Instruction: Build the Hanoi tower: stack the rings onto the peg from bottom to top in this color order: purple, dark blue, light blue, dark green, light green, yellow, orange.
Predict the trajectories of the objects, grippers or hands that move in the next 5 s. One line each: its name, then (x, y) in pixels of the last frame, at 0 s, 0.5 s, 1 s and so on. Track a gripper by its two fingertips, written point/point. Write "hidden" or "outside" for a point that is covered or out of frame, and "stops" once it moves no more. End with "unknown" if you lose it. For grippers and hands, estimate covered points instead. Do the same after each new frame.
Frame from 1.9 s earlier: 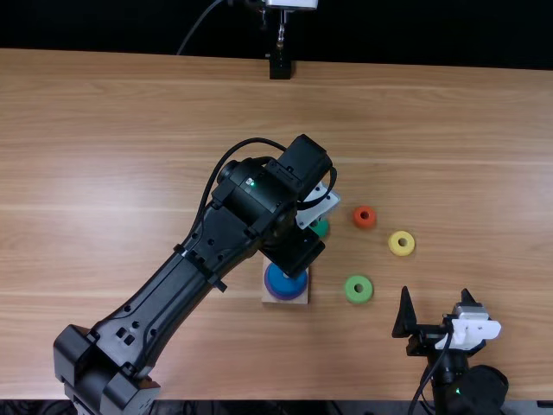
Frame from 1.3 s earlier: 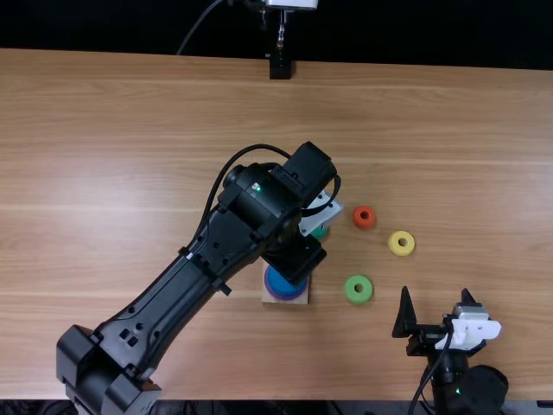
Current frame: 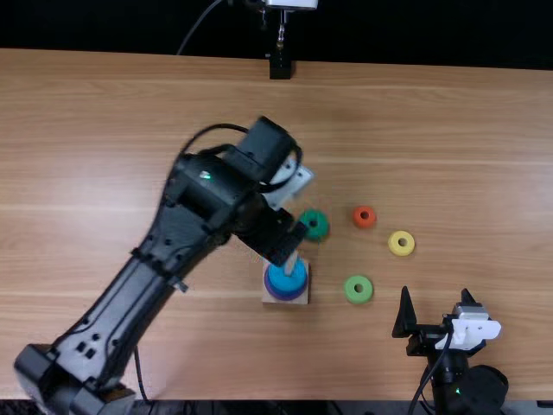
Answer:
robot's left gripper: (245, 212)/(292, 245) (161, 189)/(218, 211) (90, 227)/(152, 235) (86, 283)/(144, 286) (83, 289)/(142, 292) (77, 291)/(136, 292) stops
robot's right gripper: (405, 288)/(461, 289) (405, 288)/(461, 289) (405, 288)/(461, 289) (405, 288)/(461, 289) (405, 288)/(461, 289) (405, 288)/(461, 289) (405, 288)/(461, 289) (405, 288)/(461, 289) (405, 287)/(462, 288) (421, 252)/(485, 251) (356, 187)/(416, 175)

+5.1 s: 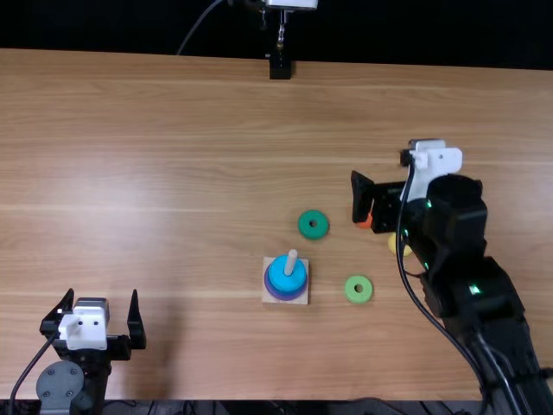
dark green ring: (313, 225) (313, 225) (313, 225) (313, 225) (313, 225) (313, 225) (313, 225) (313, 225) (313, 220) (314, 213) hidden
robot's right gripper: (350, 170)/(409, 164) (304, 193)/(354, 191) (303, 220)/(353, 217) (289, 223)/(338, 216) (287, 223)/(334, 216) (286, 226)/(333, 219) (286, 229)/(333, 222) (296, 228)/(324, 224) (295, 228)/(324, 224) (298, 206)/(329, 202) (314, 215)/(348, 210)

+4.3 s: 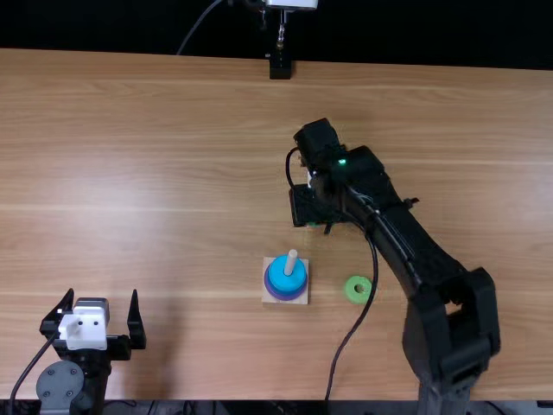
robot's right gripper: (296, 212)/(327, 208) (309, 214)/(342, 210) (304, 213)/(339, 206) (288, 232)/(324, 221) (277, 245)/(312, 231) (285, 258)/(320, 243) (285, 259)/(320, 245) (281, 261)/(316, 247) (279, 265)/(314, 250) (276, 265)/(311, 250) (272, 261)/(306, 246)

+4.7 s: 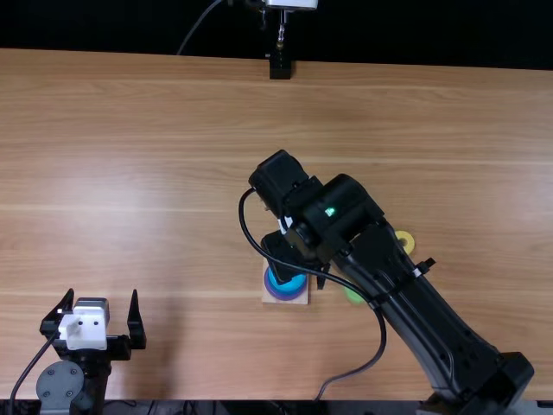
robot's right gripper: (275, 264)/(310, 249) (271, 263)/(304, 248) (268, 267)/(308, 250) (260, 239)/(311, 219) (329, 201)/(389, 195) (338, 236)/(394, 232) (341, 269)/(395, 264) (329, 287)/(381, 286) (328, 279)/(378, 278) (340, 275)/(390, 278) (339, 283)/(388, 286)

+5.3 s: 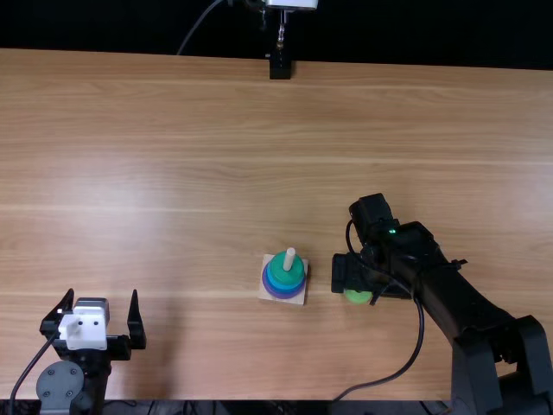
light green ring: (359, 289) (360, 290) (361, 291) (362, 291) hidden hidden hidden hidden hidden hidden (287, 265)
robot's right gripper: (338, 282)/(388, 285) (339, 284)/(388, 288) (340, 285)/(388, 292) (349, 290)/(377, 293) (346, 264)/(376, 266) (332, 251)/(367, 247) (297, 235)/(331, 228) (280, 248)/(313, 238) (270, 254)/(302, 244) (269, 256)/(302, 245) (262, 259)/(310, 243)

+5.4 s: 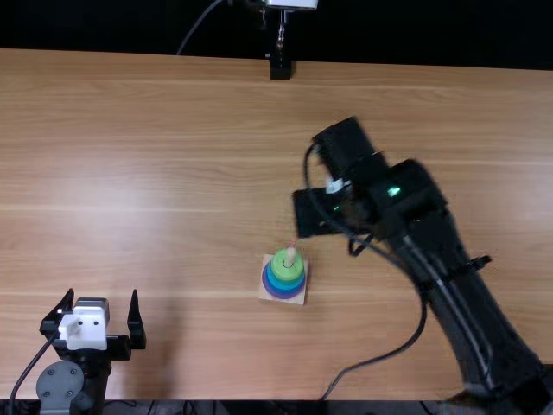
robot's right gripper: (301, 213)/(356, 209) (366, 201)/(422, 208) (374, 216)/(426, 219) (370, 230)/(420, 229) (381, 232)/(430, 234) (377, 242)/(425, 243) (375, 244)/(423, 247) (375, 240)/(423, 242) (383, 237)/(414, 238) (386, 235)/(411, 237) (392, 242)/(418, 243)

